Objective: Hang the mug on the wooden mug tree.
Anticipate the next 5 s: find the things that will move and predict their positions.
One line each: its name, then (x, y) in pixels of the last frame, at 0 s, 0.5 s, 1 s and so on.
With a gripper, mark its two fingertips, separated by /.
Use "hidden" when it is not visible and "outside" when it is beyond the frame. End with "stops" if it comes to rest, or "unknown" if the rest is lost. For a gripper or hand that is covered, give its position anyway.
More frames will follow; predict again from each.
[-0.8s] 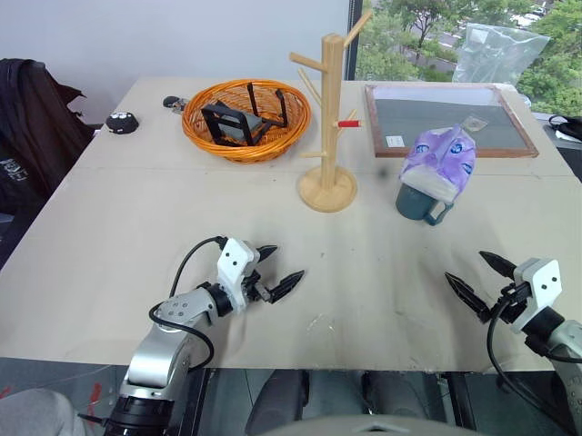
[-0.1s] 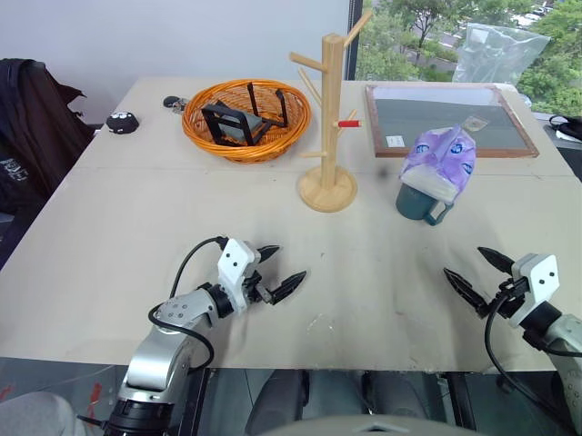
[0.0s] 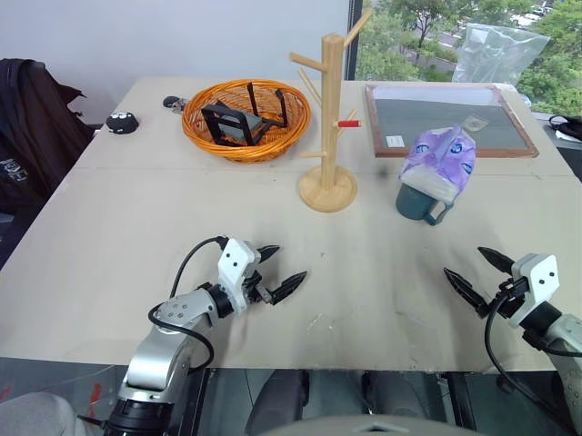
purple tissue pack: (438, 163) (438, 163) (464, 160) (489, 156) (537, 166) (544, 203) (552, 239) (555, 253) stops
teal mug with yellow interior: (426, 190) (426, 190) (426, 190) (426, 190) (426, 190) (426, 190) (426, 190) (426, 190) (426, 189) (426, 188) (414, 180)
left gripper: (280, 246)/(307, 271) (293, 209)/(318, 242) (311, 189)/(335, 227) (329, 169)/(352, 213) (353, 156)/(376, 206) (352, 171)/(372, 219) (351, 187)/(369, 232) (346, 198)/(365, 241) (346, 199)/(366, 242) (346, 200)/(366, 242) (326, 194)/(351, 232)
right gripper: (443, 267)/(477, 247) (435, 209)/(477, 185) (455, 192)/(487, 169) (475, 175)/(497, 154) (522, 173)/(535, 153) (482, 190)/(506, 176) (442, 207)/(477, 200) (431, 213)/(461, 209) (439, 205)/(460, 199) (447, 197)/(459, 190) (439, 175)/(446, 169)

